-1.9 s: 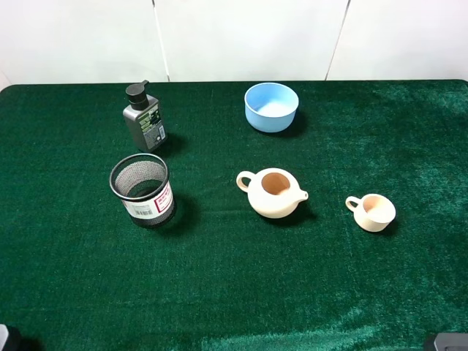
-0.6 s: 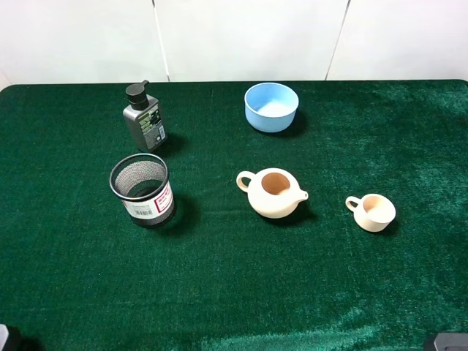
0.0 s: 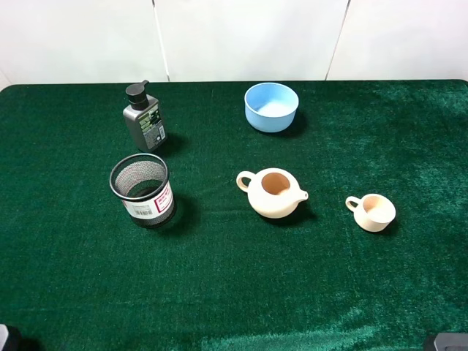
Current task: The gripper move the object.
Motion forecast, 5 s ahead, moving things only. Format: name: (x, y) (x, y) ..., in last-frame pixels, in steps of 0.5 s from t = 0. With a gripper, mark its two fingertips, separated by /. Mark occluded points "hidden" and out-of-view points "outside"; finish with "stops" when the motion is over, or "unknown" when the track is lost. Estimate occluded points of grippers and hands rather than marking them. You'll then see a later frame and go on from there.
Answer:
black robot gripper: outside (421, 149)/(421, 143) (369, 127)/(368, 121) (288, 118)/(286, 113) (226, 122)/(226, 118) (176, 128)/(177, 125) (153, 142)/(155, 139) (140, 159)/(143, 156) (142, 178)/(145, 174) (146, 185)/(151, 180) (147, 185)/(157, 177)

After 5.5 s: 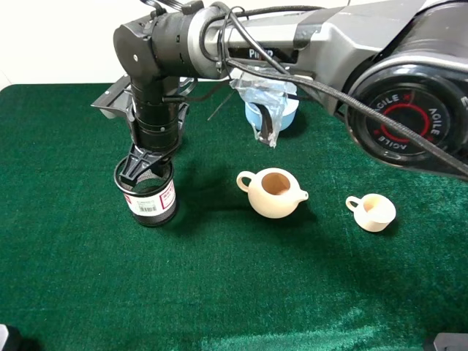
black mesh pen holder with white label: (147, 189) (147, 190) (141, 181) (177, 131) (244, 106) (344, 109) (370, 128) (371, 143) (366, 152) stops
black robot gripper: (148, 186)/(162, 173) (145, 185)/(161, 173) (139, 171)/(156, 162) (182, 117)/(193, 109) (252, 92)/(262, 83) (353, 98)/(365, 86) (380, 119)/(390, 107) (381, 136)/(391, 124) (374, 145)/(384, 134) (371, 146)/(377, 140) (372, 138)/(375, 135)

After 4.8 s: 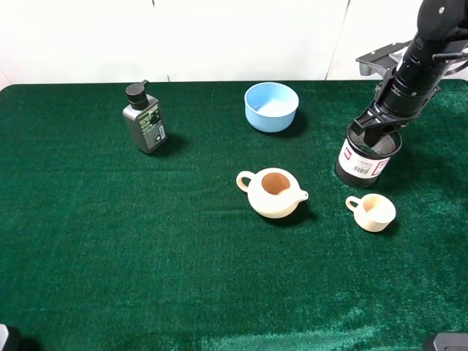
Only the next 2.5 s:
black robot gripper: (369, 146)/(372, 143) (378, 120)/(380, 117) (396, 98)/(396, 95) (418, 93)/(417, 88) outside outside

